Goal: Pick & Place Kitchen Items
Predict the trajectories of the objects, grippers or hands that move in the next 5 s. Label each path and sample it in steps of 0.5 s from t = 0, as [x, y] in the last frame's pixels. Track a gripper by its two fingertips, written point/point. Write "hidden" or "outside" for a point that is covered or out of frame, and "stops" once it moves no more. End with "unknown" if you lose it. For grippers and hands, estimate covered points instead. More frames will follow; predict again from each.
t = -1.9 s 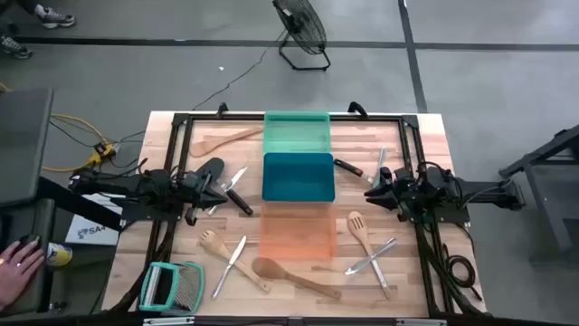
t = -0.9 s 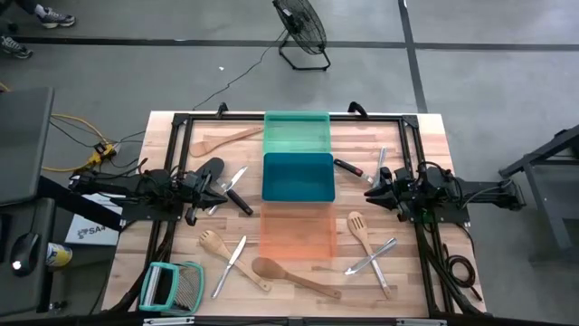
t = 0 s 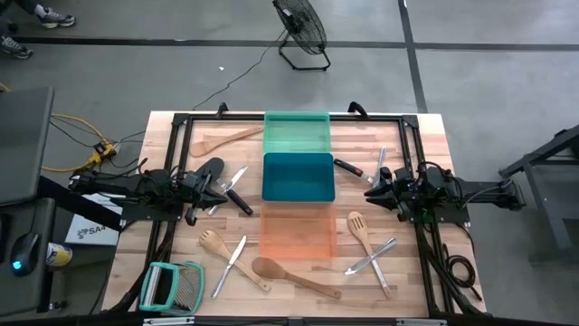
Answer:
robot's right gripper: [365, 199]/[364, 195] [365, 199]/[364, 195] [365, 199]/[364, 195] [364, 184]/[363, 181] [367, 174]/[367, 173] [376, 162]/[379, 162] [373, 164]/[378, 165] [377, 168]/[382, 169] [375, 165]/[387, 168] [374, 166]/[384, 168] [378, 168]/[384, 170]

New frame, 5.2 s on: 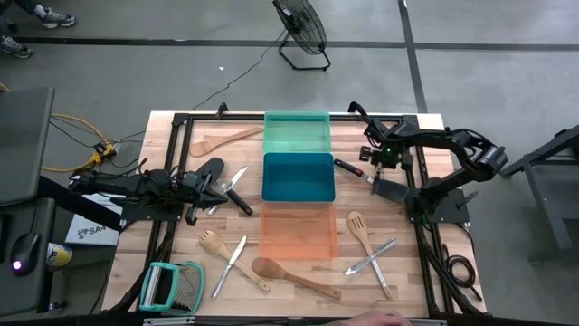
silver table knife: [378, 170] [380, 170] [381, 170] [376, 167] [360, 170] [342, 181] [328, 202] [310, 215] [306, 219] [303, 223] [300, 227]
robot's right gripper: [380, 170]/[385, 170] [383, 170]/[384, 171] [383, 169]/[384, 169] [374, 162]/[375, 162] [356, 160]/[357, 159] [338, 181]/[338, 180] [322, 203]/[322, 201] [304, 217]/[304, 215] [303, 222]/[303, 221] [295, 224]/[295, 223] [294, 223]/[295, 222]

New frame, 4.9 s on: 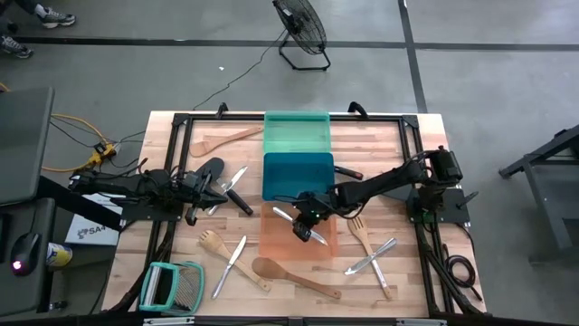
robot's right gripper: [294, 222]/[295, 221] [295, 225]/[296, 222] [298, 222]/[299, 218] [345, 238]/[345, 234] [386, 250]/[385, 238] [389, 261]/[383, 245] [384, 258]/[377, 244] [381, 256]/[373, 243] [380, 257]/[371, 244] stops

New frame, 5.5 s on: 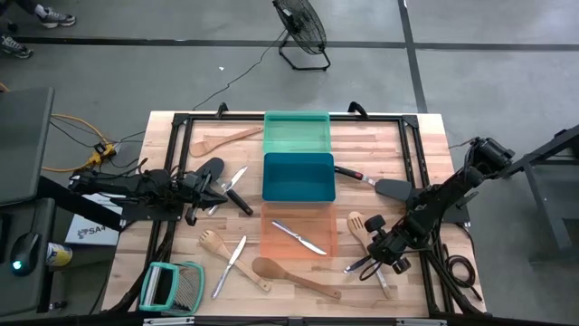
silver table knife: [370, 256] [373, 258] [374, 258] [372, 254] [368, 250] [360, 240] [348, 230] [326, 222] [310, 216] [299, 217] [298, 223]
robot's right gripper: [377, 253]/[375, 250] [379, 254]/[378, 252] [385, 260]/[384, 258] [377, 261]/[375, 259] [360, 253]/[359, 250] [353, 242]/[352, 240] [343, 231]/[342, 228] [323, 221]/[323, 219] [311, 220]/[312, 218] [306, 224]/[306, 222] [303, 230]/[304, 228]

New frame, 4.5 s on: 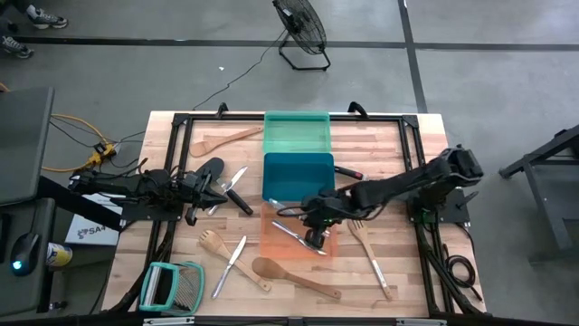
robot's right gripper: [306, 224]/[306, 222] [303, 230]/[304, 228] [307, 230]/[308, 229] [306, 231]/[307, 229] [306, 233]/[307, 230] [305, 232]/[306, 230] [300, 227]/[304, 221] [321, 216]/[329, 208] [346, 208]/[354, 201] [359, 192]/[366, 185] [365, 185]/[372, 177]

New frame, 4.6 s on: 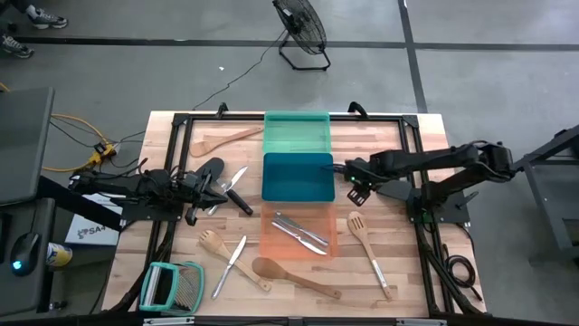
gray spatula with black handle: [375, 183] [375, 183] [375, 183] [374, 182] [372, 181] [369, 178] [354, 166] [329, 149] [332, 149] [332, 167] [326, 156]
robot's right gripper: [361, 190]/[368, 182] [366, 184]/[372, 176] [363, 183]/[368, 174] [363, 181]/[366, 176] [364, 179]/[365, 176] [364, 174]/[366, 172] [344, 167]/[345, 165] [323, 149]/[323, 146] [328, 150]/[326, 146] [330, 165]/[327, 162] [321, 154]/[319, 151]

